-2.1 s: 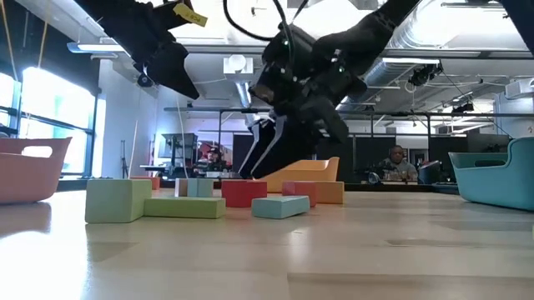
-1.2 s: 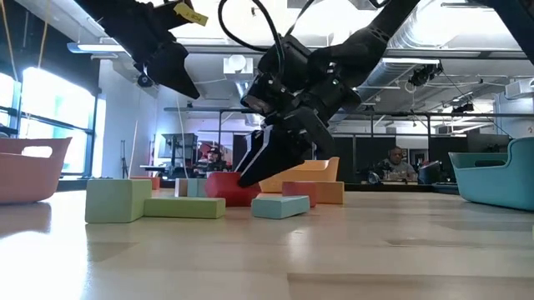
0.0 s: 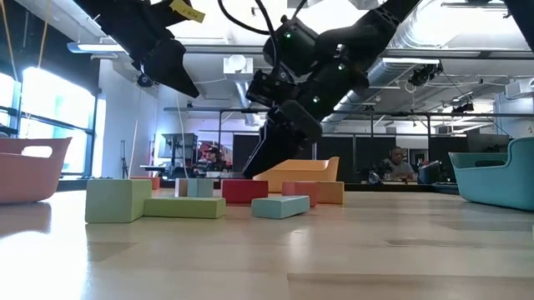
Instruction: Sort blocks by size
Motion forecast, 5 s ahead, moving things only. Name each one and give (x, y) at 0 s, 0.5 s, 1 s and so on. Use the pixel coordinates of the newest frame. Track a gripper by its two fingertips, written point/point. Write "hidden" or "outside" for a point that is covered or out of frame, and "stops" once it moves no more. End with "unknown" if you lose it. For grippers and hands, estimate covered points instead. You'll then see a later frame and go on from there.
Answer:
large red block: (244, 192) (266, 160) (324, 144) (437, 151) (500, 160) (494, 168) hidden hidden hidden hidden hidden
robot's left gripper: (196, 91)/(198, 93) (196, 91)/(198, 93) (195, 89)/(197, 91) (195, 88)/(197, 90) (193, 97)/(195, 100) (197, 94)/(199, 96) (197, 93)/(199, 96) (222, 68)/(225, 69) (251, 29)/(254, 28) (268, 53)/(271, 51) (274, 102)/(277, 98)
robot's right gripper: (248, 174)/(247, 173) (248, 192)/(247, 191) (358, 94)/(357, 94) (505, 112)/(515, 109) (491, 146)/(502, 143) (477, 171)/(490, 167) (458, 153)/(470, 149) (380, 91)/(387, 92) (365, 100)/(364, 107) (371, 58)/(366, 74) (368, 59)/(366, 74)

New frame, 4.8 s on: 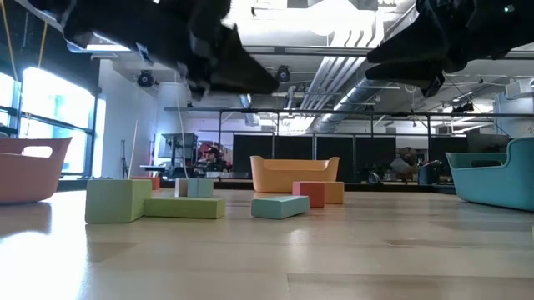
small coral red block: (309, 194) (309, 194) (309, 194) (309, 194) (309, 194) (303, 186) (290, 166) (276, 146) (58, 94) hidden hidden
robot's left gripper: (274, 89)/(278, 86) (273, 100)/(276, 94) (291, 139)/(301, 131) (314, 172)/(326, 172) (302, 188)/(315, 191) (305, 188)/(315, 189) (312, 201)/(324, 202) (303, 172)/(308, 176) (66, 92)/(61, 88) outside (8, 150)/(4, 153)
robot's right gripper: (368, 59)/(366, 74) (367, 62)/(366, 76) (369, 69)/(368, 83) (365, 78)/(365, 91) (366, 79)/(366, 92) (366, 81)/(366, 94) (367, 84)/(367, 96) stops

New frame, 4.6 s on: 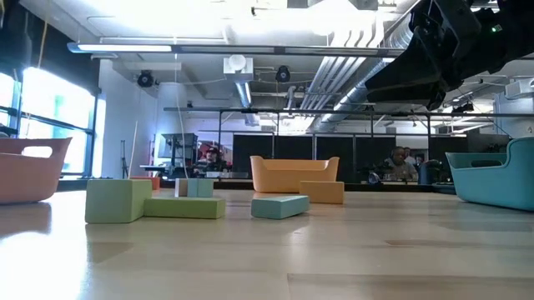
orange block: (321, 193) (321, 193) (321, 193) (321, 193) (321, 193) (322, 161) hidden hidden hidden hidden hidden
robot's left gripper: outside (46, 123)/(43, 121) (165, 89)/(164, 81) (276, 107)/(282, 98) (307, 113)/(313, 106) (248, 128)/(253, 125) (250, 116)/(257, 115) (250, 116)/(256, 115) (238, 123)/(243, 123) (225, 129)/(232, 127) (268, 63)/(273, 52)
robot's right gripper: (366, 86)/(368, 97) (366, 86)/(368, 97) (366, 86)/(368, 97) (349, 139)/(351, 144) (329, 198)/(333, 199) (310, 150)/(312, 151) (320, 157)/(324, 156) (319, 141)/(323, 140) (315, 122)/(318, 120) (350, 61)/(352, 64) outside

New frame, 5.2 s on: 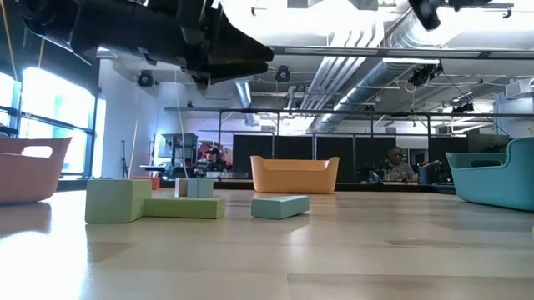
flat yellow block: hidden hidden hidden hidden hidden (346, 102) (335, 102) (324, 102) (321, 102) (309, 107) (285, 124)
robot's left gripper: (269, 67)/(274, 57) (271, 78)/(276, 68) (272, 79)/(277, 69) (273, 82)/(278, 72) (277, 70)/(280, 64) (293, 28)/(290, 35) (305, 67)/(302, 91) (337, 96)/(338, 124) (342, 103)/(344, 116) (339, 118)/(340, 120) (280, 140)/(281, 140)
robot's right gripper: outside outside/(479, 140) outside/(514, 242) outside (429, 185)/(414, 183) (339, 78)/(333, 89) (313, 80)/(309, 93) (312, 101)/(308, 115) (319, 98)/(313, 114) (319, 84)/(311, 109) (343, 63)/(340, 79)

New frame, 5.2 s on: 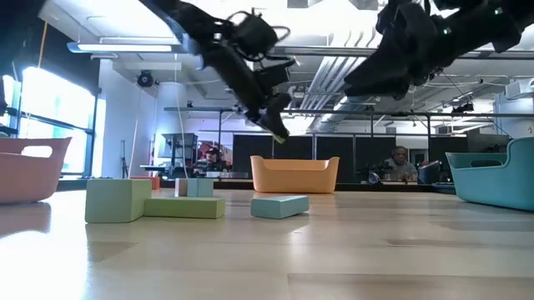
light blue cube: (200, 188) (200, 188) (200, 188) (200, 188) (200, 188) (200, 188) (200, 188) (200, 188) (200, 188) (202, 189) (213, 189)
robot's left gripper: (282, 135)/(283, 135) (278, 165)/(280, 167) (281, 143)/(290, 142) (254, 110)/(264, 108) (203, 159)/(212, 157) (193, 147)/(203, 144) (175, 169)/(185, 166) (178, 167)/(186, 168) (174, 170)/(181, 172) (174, 187)/(181, 191) (195, 195)/(202, 202)
robot's right gripper: (345, 82)/(345, 93) (344, 102)/(346, 108) (349, 104)/(351, 112) (363, 94)/(363, 108) (358, 75)/(358, 90) (354, 81)/(355, 94) (350, 86)/(352, 99) (351, 83)/(352, 97) stops

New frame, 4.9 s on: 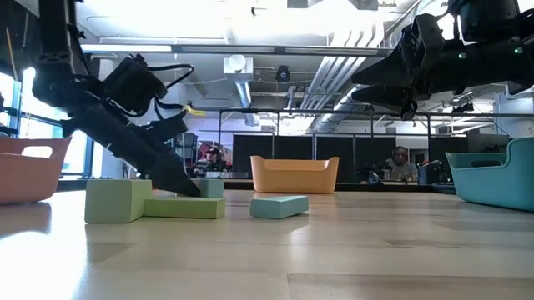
tan wooden block: (193, 187) (203, 180) (227, 110) (247, 93) (261, 91) (284, 98) (470, 109) hidden hidden hidden hidden
light blue cube: (211, 189) (223, 189) stops
robot's left gripper: (192, 192)/(198, 198) (206, 184)/(208, 186) (241, 93)/(239, 87) (267, 104)/(265, 96) (276, 98)/(275, 90) (280, 94)/(279, 79) (278, 103)/(282, 90) stops
robot's right gripper: (351, 81)/(351, 96) (358, 58)/(352, 76) (326, 33)/(315, 28) (275, 89)/(261, 67) (275, 108)/(262, 89) (273, 96)/(269, 87) (476, 108)/(478, 104) outside outside (532, 169)/outside (459, 140)/(471, 136)

